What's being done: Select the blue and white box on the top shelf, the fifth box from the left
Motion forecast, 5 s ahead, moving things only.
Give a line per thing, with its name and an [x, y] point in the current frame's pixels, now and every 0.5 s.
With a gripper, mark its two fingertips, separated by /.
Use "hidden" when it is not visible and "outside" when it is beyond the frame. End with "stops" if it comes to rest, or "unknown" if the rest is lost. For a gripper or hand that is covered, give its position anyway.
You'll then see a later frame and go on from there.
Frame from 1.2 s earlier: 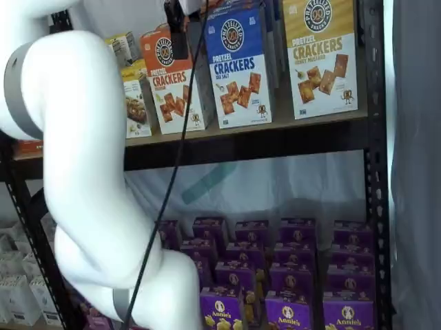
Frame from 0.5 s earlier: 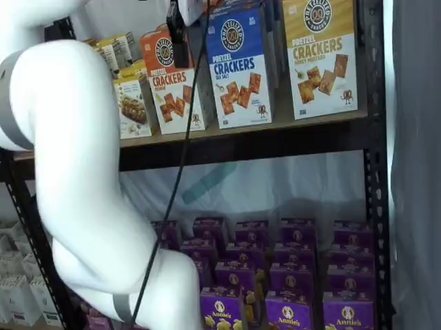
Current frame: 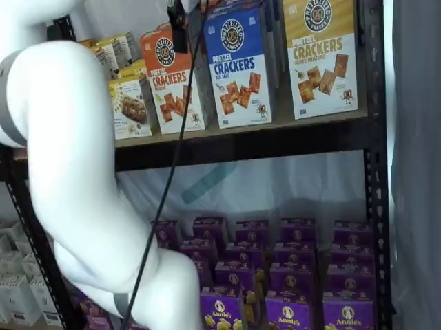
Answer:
robot gripper: [181, 52]/[192, 47] [186, 42]/[197, 39] [191, 33]/[201, 31] [201, 30]/[210, 28] [211, 32]/[219, 31] [220, 35]/[227, 34] [223, 40]/[230, 38] [223, 43]/[230, 41] [223, 46]/[229, 43] stops

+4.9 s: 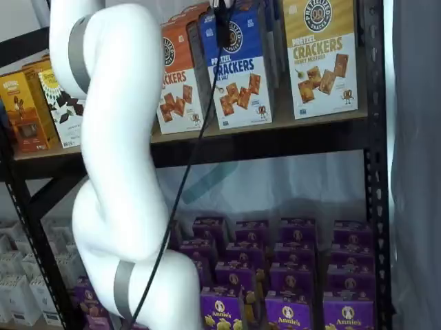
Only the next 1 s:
blue and white cracker box: [238, 68] [233, 69] [223, 74]
robot gripper: [223, 46]/[228, 43] [218, 45]/[223, 43] [208, 48]/[214, 45]

